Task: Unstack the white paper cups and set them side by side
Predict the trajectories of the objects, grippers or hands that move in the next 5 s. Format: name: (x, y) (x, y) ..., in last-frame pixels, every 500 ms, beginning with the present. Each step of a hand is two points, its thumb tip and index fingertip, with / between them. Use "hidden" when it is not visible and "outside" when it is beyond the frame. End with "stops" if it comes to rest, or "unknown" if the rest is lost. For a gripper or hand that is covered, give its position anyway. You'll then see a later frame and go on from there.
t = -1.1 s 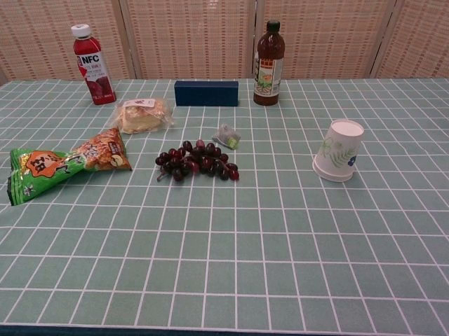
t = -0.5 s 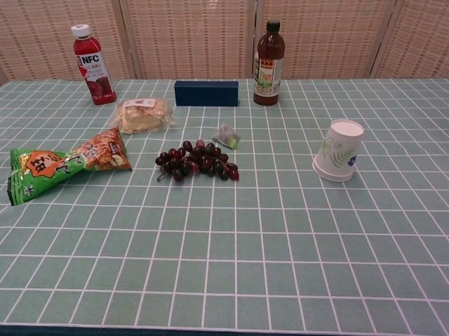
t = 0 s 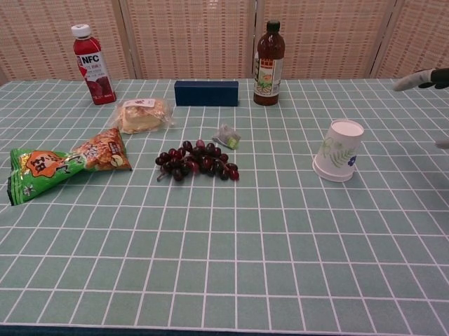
white paper cup with green leaves: (340, 148) (340, 148) (340, 148) (340, 148) (339, 141) (338, 131) (350, 138) (357, 112) (395, 100) (412, 124) (401, 146)
white paper cup with blue flowers: (337, 153) (337, 153) (337, 153) (337, 153) (336, 147) (335, 137) (343, 152) stops
five-fingered robot hand: (436, 144)/(394, 88) (386, 138)/(350, 94) (364, 140)/(334, 107) (353, 140)/(330, 116) (350, 135)/(329, 115) (350, 124)/(331, 106) (362, 132)/(341, 114) (372, 105)/(348, 85) (414, 91)/(386, 72) (429, 116)/(403, 98) (415, 138)/(392, 121)

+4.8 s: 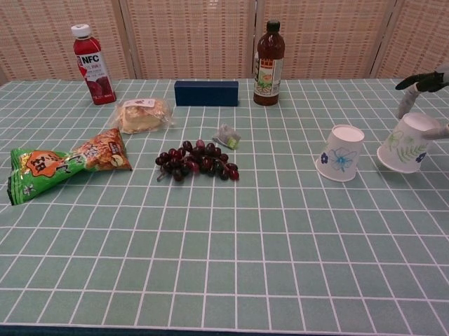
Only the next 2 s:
white paper cup with green leaves: (408, 143) (390, 151) stops
five-fingered robot hand: (423, 135)/(398, 118) (403, 144)/(382, 127) (408, 138)/(374, 94) outside outside

